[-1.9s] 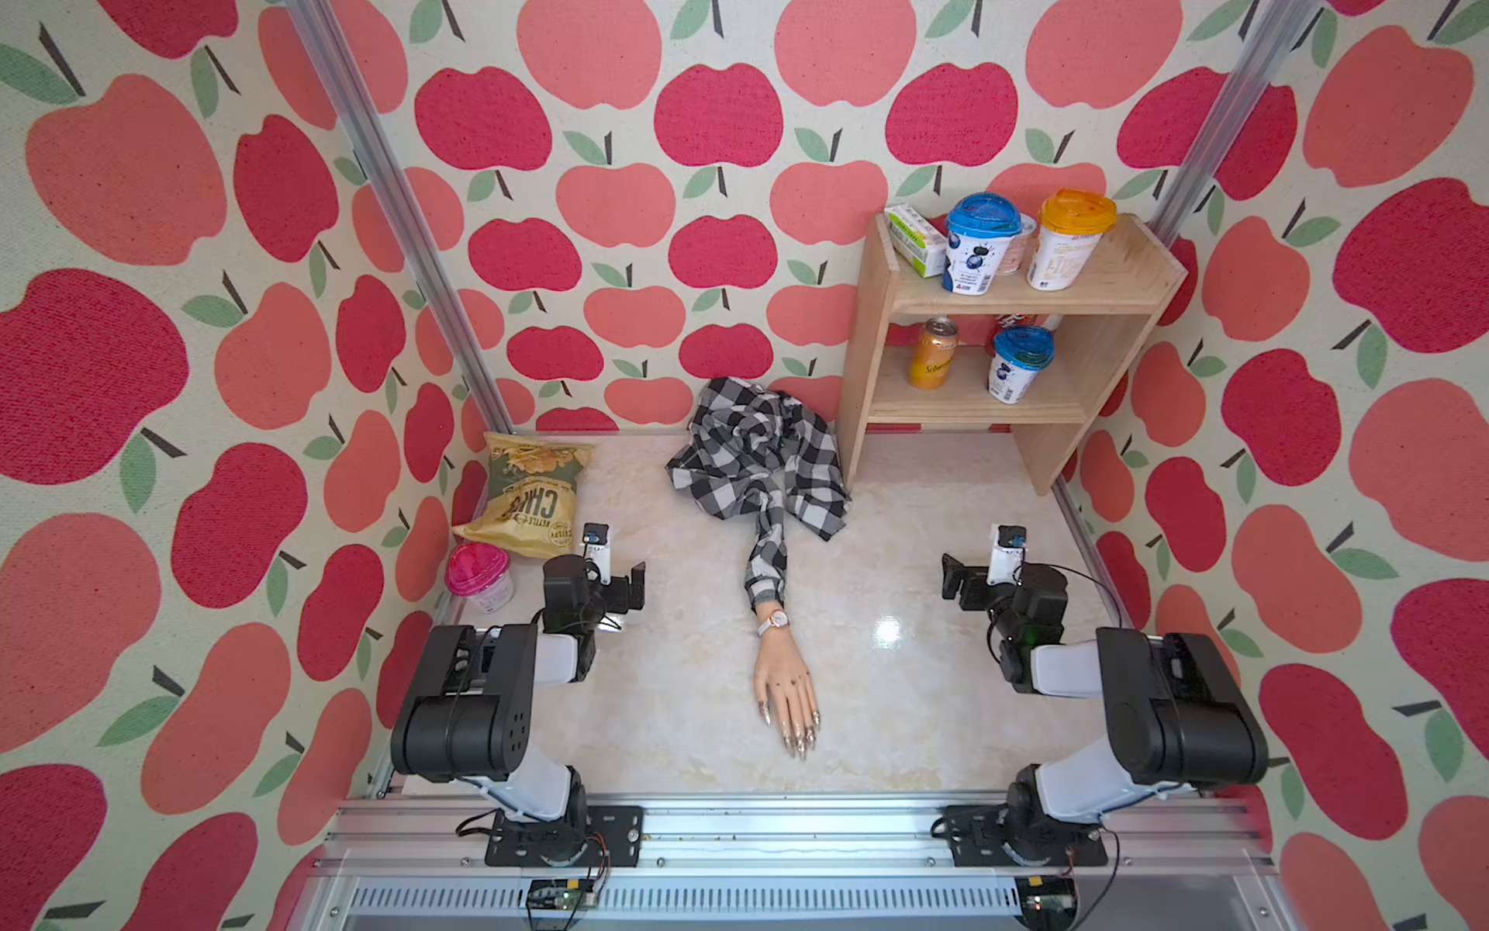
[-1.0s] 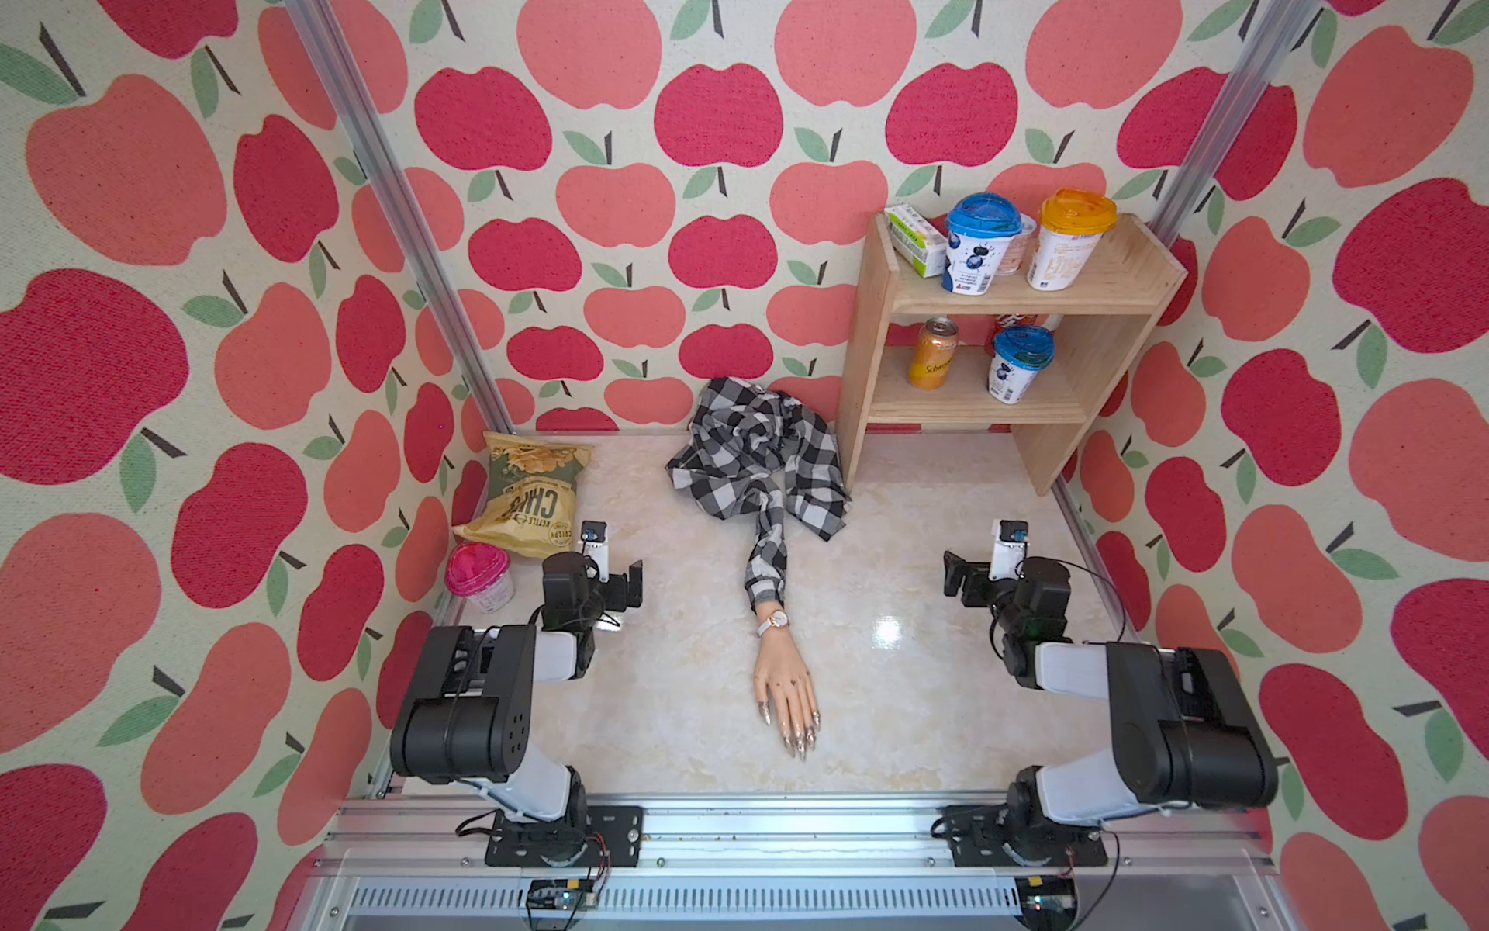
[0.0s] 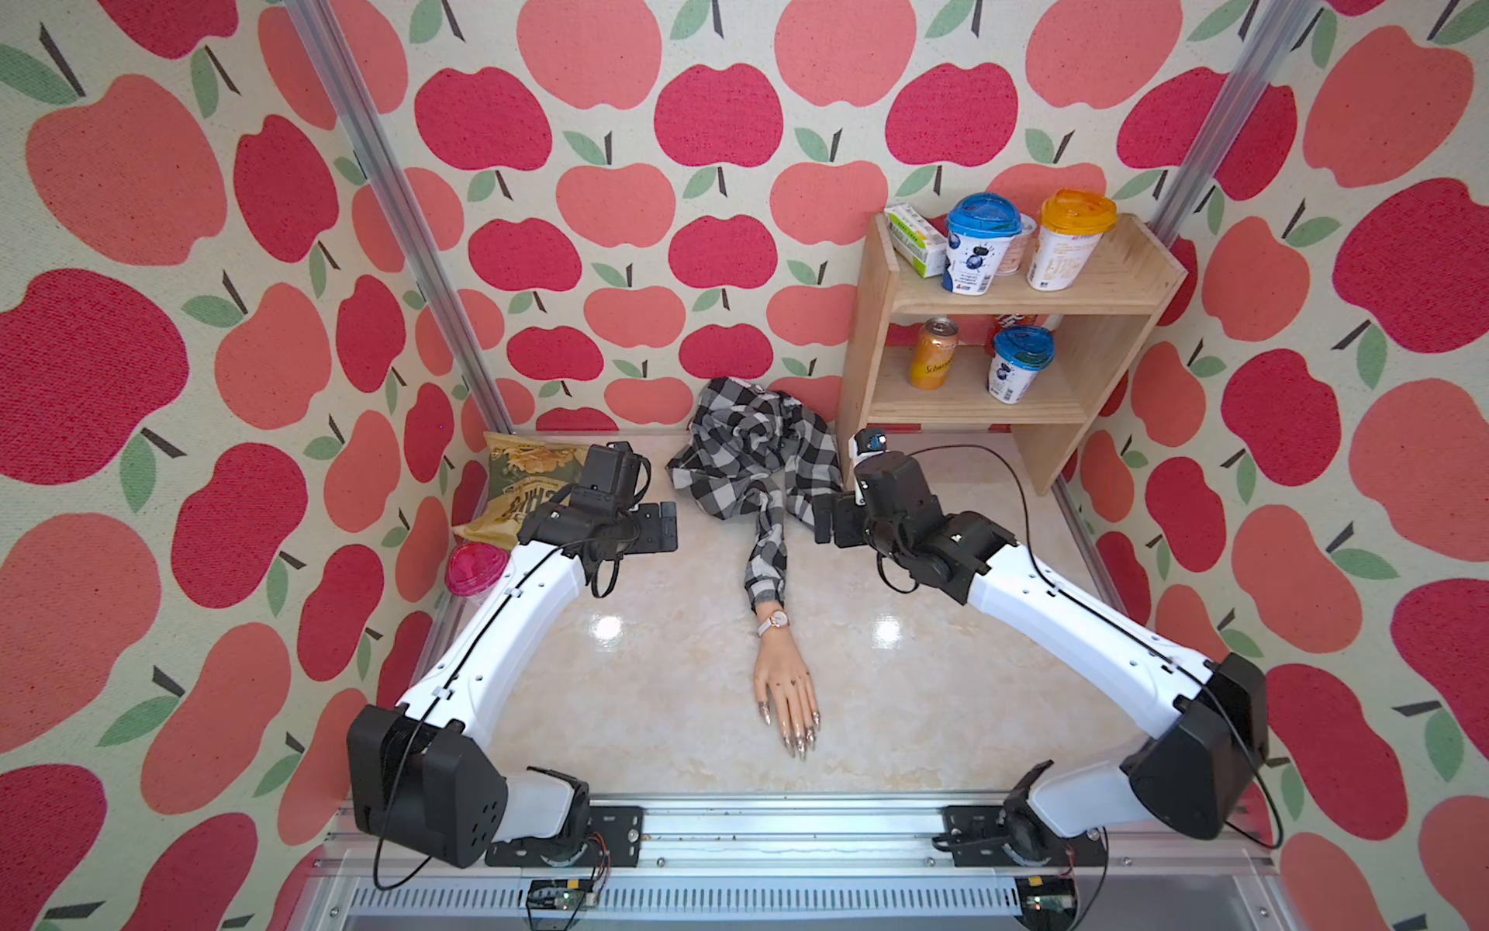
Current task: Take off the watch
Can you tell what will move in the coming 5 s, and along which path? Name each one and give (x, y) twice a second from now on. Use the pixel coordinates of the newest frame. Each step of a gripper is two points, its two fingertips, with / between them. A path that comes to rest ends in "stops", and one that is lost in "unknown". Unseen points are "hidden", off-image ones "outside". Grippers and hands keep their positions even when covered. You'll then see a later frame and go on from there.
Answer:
pink wristwatch: (772, 621) hidden hidden hidden hidden hidden (800, 619) (833, 617) (831, 617) (796, 612) (786, 612)
mannequin hand: (784, 675) (782, 675) (782, 675) (789, 675) (792, 675) (803, 675) (814, 670) (849, 670) (845, 670) (800, 666) (786, 668)
robot's left gripper: (609, 528)/(669, 525) (615, 562)/(677, 559) (612, 572)/(672, 564) (619, 574)/(678, 566) (622, 573)/(681, 565) (633, 573)/(690, 566) (654, 562)/(711, 558) (741, 585)/(789, 579) (801, 585)/(842, 581) (779, 580)/(822, 577) (759, 585)/(805, 588)
robot's right gripper: (815, 505)/(875, 498) (759, 630)/(814, 613) (743, 653)/(794, 640) (759, 668)/(804, 659) (762, 669)/(799, 662) (774, 662)/(807, 658) (796, 650)/(825, 651) (833, 658)/(859, 664) (832, 658)/(852, 662) (793, 655)/(807, 661) (783, 656)/(806, 662)

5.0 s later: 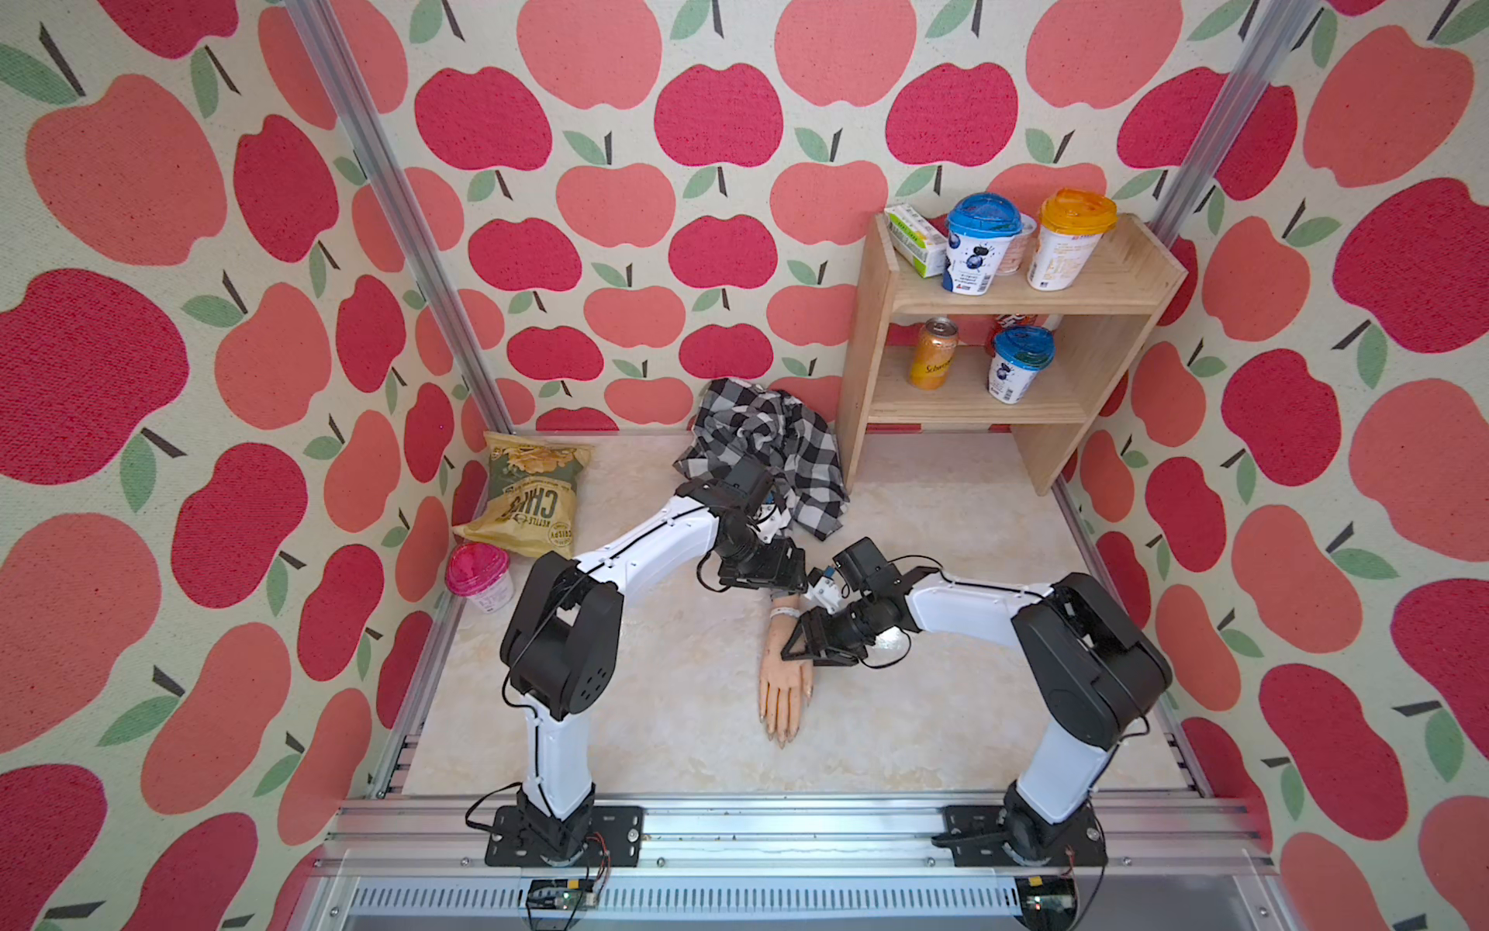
robot's left gripper: (759, 585)/(805, 588) (743, 587)/(779, 589) (753, 616)/(773, 613) (753, 614)/(772, 611) (754, 593)/(782, 610) (786, 583)/(803, 606) (790, 595)/(801, 614) stops
robot's right gripper: (783, 656)/(806, 662) (823, 600)/(844, 600) (792, 603)/(812, 599) (796, 608)/(815, 606) (833, 593)/(853, 594) (838, 589)/(858, 592) (835, 590)/(855, 592) stops

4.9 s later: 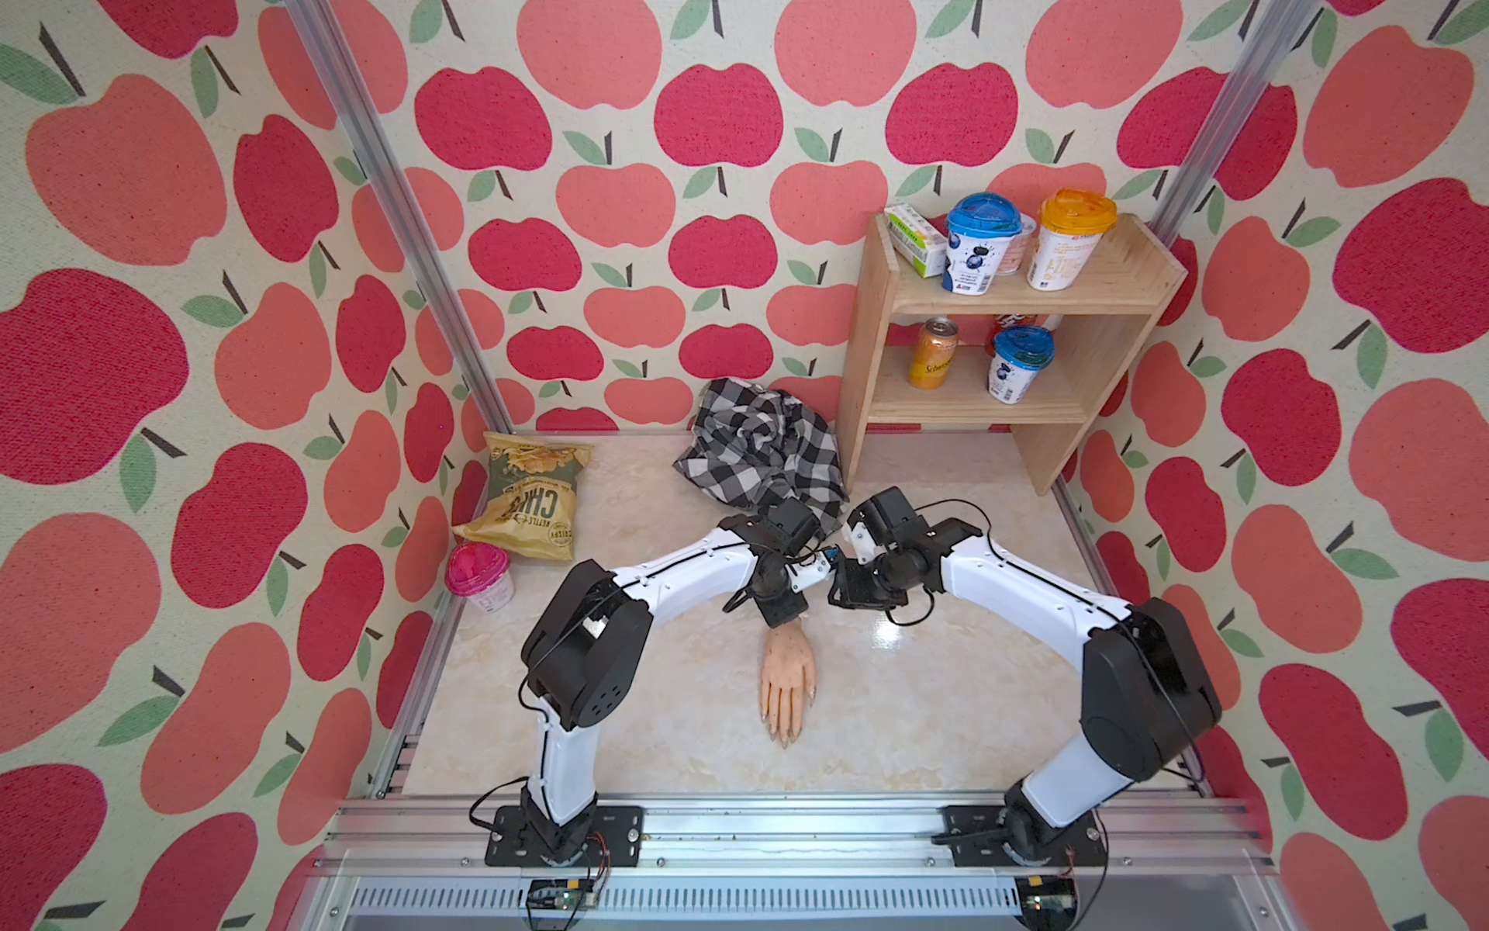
robot's left gripper: (783, 601)/(793, 619) (791, 608)/(792, 609) (784, 613)/(785, 614) (760, 616)/(761, 617) (747, 615)/(748, 616) (737, 612)/(739, 615) (734, 608)/(742, 617) (762, 575)/(782, 590) (752, 604)/(773, 610) (728, 649)/(749, 645) (746, 664)/(766, 658)
robot's right gripper: (829, 599)/(850, 600) (832, 598)/(852, 599) (812, 606)/(832, 607) (784, 608)/(804, 608) (775, 607)/(794, 606) (771, 604)/(788, 602) (776, 602)/(791, 600) (775, 577)/(792, 575) (773, 601)/(789, 595) (762, 591)/(778, 578) (762, 614)/(776, 600)

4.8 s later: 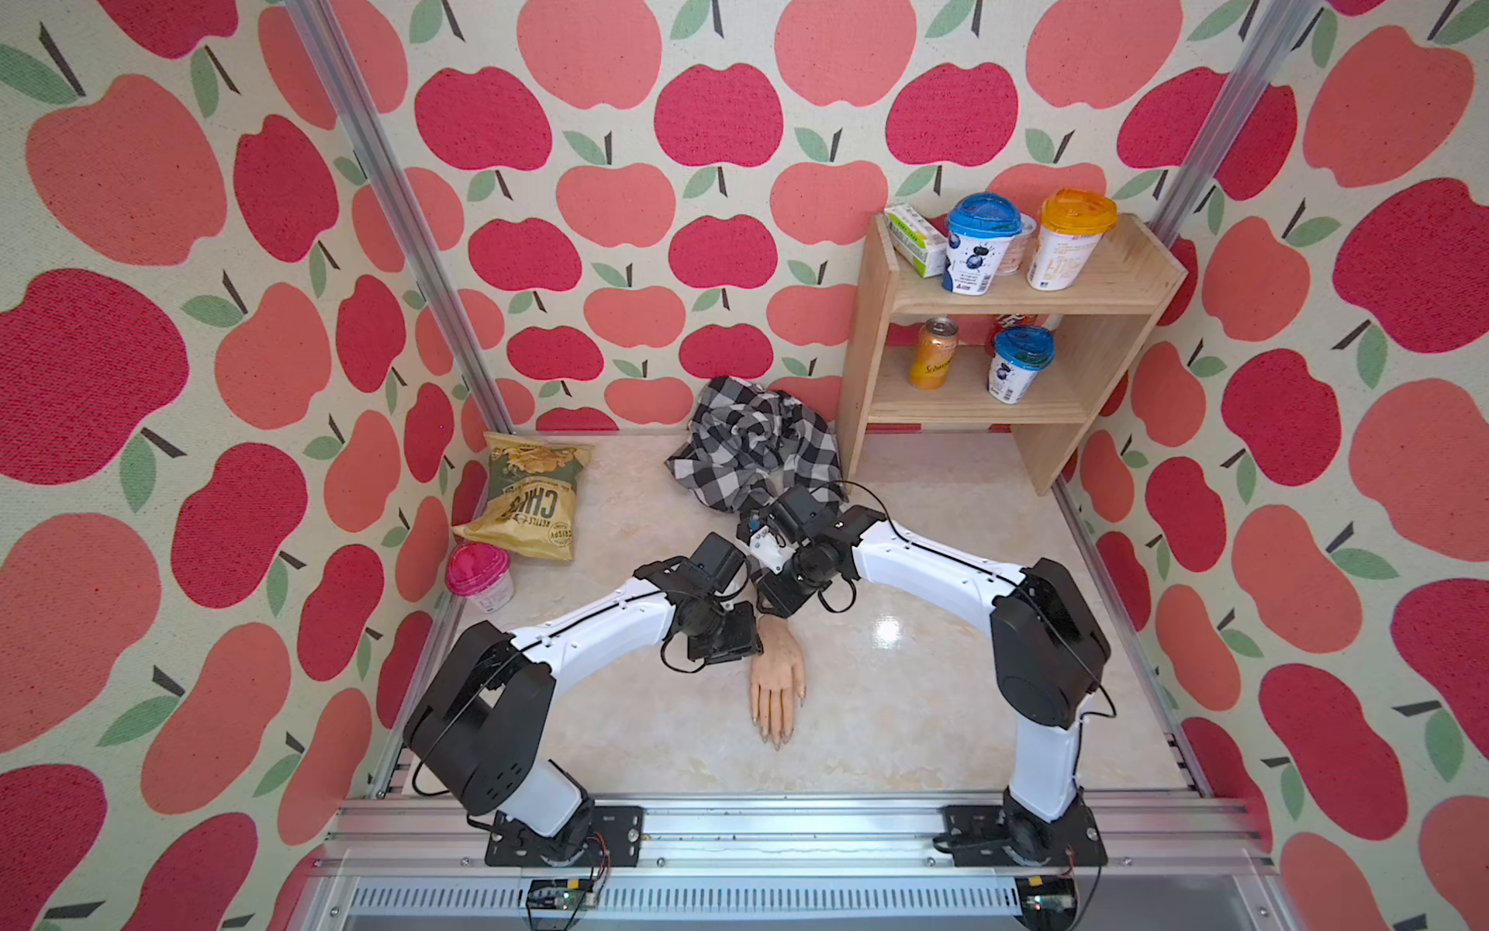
pink wristwatch: (765, 614) (764, 613) (763, 612) hidden hidden hidden hidden hidden hidden (702, 555) (700, 540)
robot's left gripper: (741, 656)/(762, 650) (743, 657)/(763, 650) (731, 643)/(753, 633) (738, 629)/(759, 619) (750, 627)/(771, 618) (760, 622)/(782, 615) (753, 613)/(775, 608) (745, 601)/(770, 600) (681, 600)/(708, 593) (641, 614)/(671, 602) (639, 619)/(670, 607)
robot's right gripper: (760, 608)/(774, 595) (765, 621)/(779, 606) (769, 609)/(770, 608) (767, 607)/(768, 606) (773, 607)/(774, 606) (777, 592)/(778, 591) (771, 598)/(773, 597) (763, 604)/(764, 603) (716, 556)/(718, 555) (715, 491)/(716, 490) (730, 571)/(731, 570)

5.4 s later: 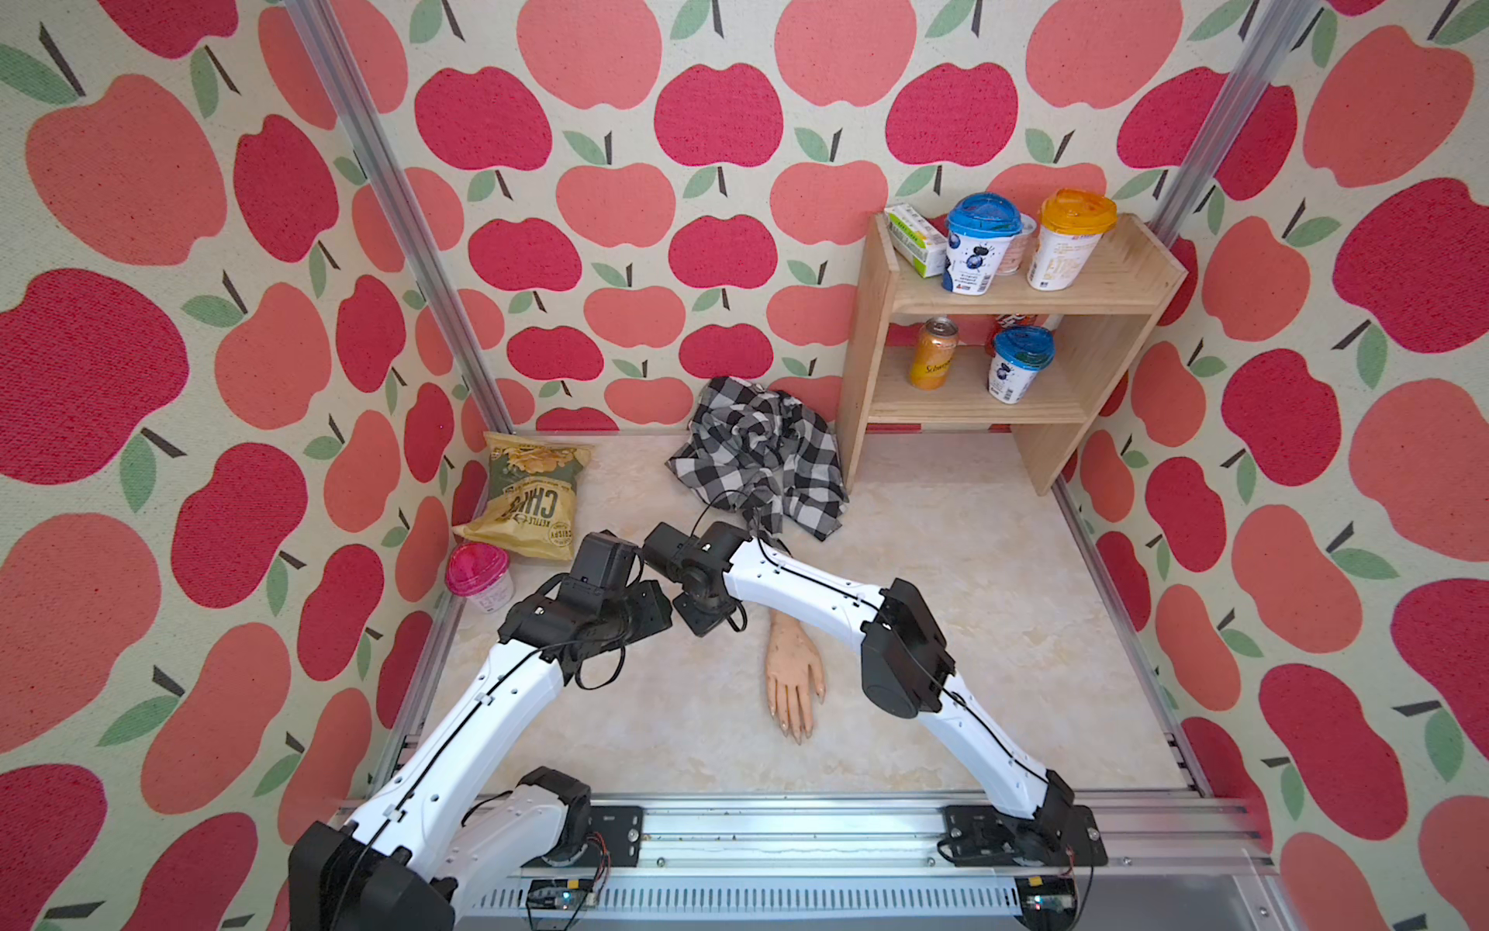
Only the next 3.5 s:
robot's left gripper: (638, 619)/(669, 606) (627, 620)/(659, 607) (622, 624)/(656, 611) (644, 547)/(702, 541) (620, 555)/(672, 554) (593, 555)/(644, 558) stops
robot's right gripper: (712, 613)/(714, 612) (697, 641)/(704, 636) (693, 637)/(713, 624) (839, 525)/(902, 512) (989, 559)/(1053, 576) (968, 570)/(1025, 579) (950, 561)/(1004, 564) (947, 558)/(1001, 559)

